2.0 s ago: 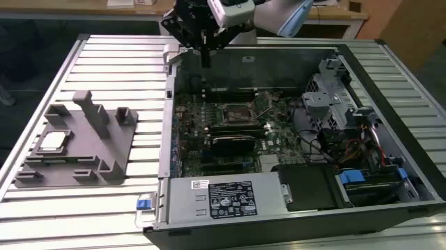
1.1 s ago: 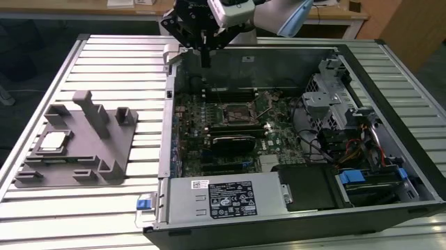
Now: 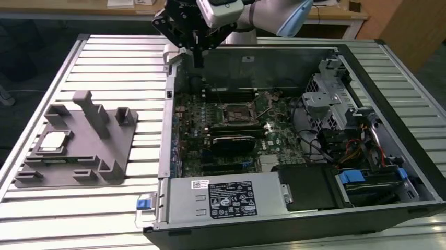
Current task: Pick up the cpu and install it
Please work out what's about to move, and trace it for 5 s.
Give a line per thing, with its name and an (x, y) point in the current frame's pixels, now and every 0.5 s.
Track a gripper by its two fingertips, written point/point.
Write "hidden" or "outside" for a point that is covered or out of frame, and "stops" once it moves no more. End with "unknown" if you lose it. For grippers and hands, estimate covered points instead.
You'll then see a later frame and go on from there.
gripper: (198, 65)/(197, 65) (192, 65)/(191, 65) (186, 65)/(186, 65) (180, 65)/(179, 65) (173, 65)/(173, 65) (166, 65)/(166, 65) (159, 65)/(159, 65) (153, 65)/(153, 65) (147, 65)/(147, 65) (140, 65)/(140, 65) (130, 65)/(130, 65)

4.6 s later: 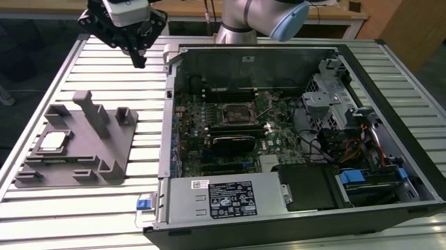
gripper: (138, 65)/(138, 65) (128, 65)/(128, 65) (115, 65)/(115, 65) (104, 66)/(103, 66) (95, 66)/(95, 66) (88, 67)/(88, 67) (82, 68)/(81, 68) (76, 70)/(76, 70) (73, 72)/(73, 72) (69, 74)/(68, 74) (65, 76)/(64, 76)

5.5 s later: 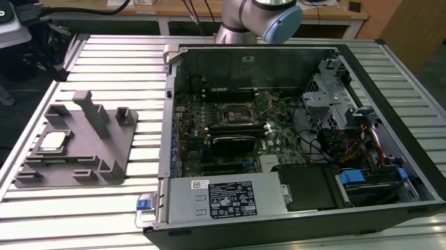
gripper: (63, 78)/(63, 78) (63, 81)/(63, 81) (62, 84)/(61, 84) (60, 86)/(59, 86) (57, 89)/(56, 89) (53, 91)/(53, 91) (51, 94)/(51, 94) (49, 96)/(49, 96) (48, 98)/(48, 98) stops

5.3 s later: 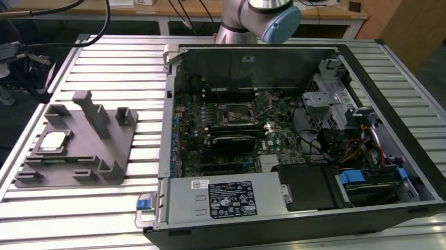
gripper: (47, 100)/(46, 100) (47, 100)/(46, 100) (47, 101)/(46, 101) (47, 102)/(47, 102) (48, 104)/(47, 104) (47, 106)/(47, 106) (46, 109)/(45, 109) (44, 111)/(44, 111) (43, 113)/(43, 113) (43, 115)/(43, 115) (43, 117)/(43, 117)

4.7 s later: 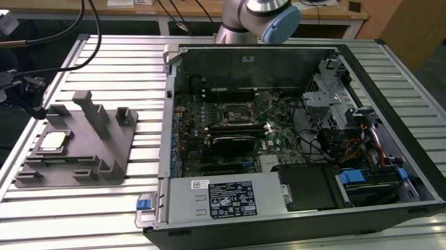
gripper: (43, 116)/(43, 116) (43, 118)/(43, 118) (44, 120)/(44, 120) (44, 122)/(44, 122) (45, 124)/(45, 124) (47, 126)/(46, 126) (48, 128)/(47, 128) (48, 130)/(48, 130) (49, 131)/(49, 131) stops

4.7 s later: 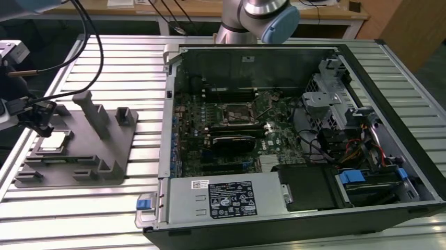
gripper: (49, 134)/(48, 134) (49, 135)/(49, 135) (51, 137)/(50, 137) (52, 138)/(51, 138) (52, 138)/(52, 138) (53, 139)/(52, 139) (53, 139)/(53, 139) (53, 139)/(53, 139) (53, 139)/(52, 139) (58, 139)/(47, 139) (60, 139)/(44, 139)

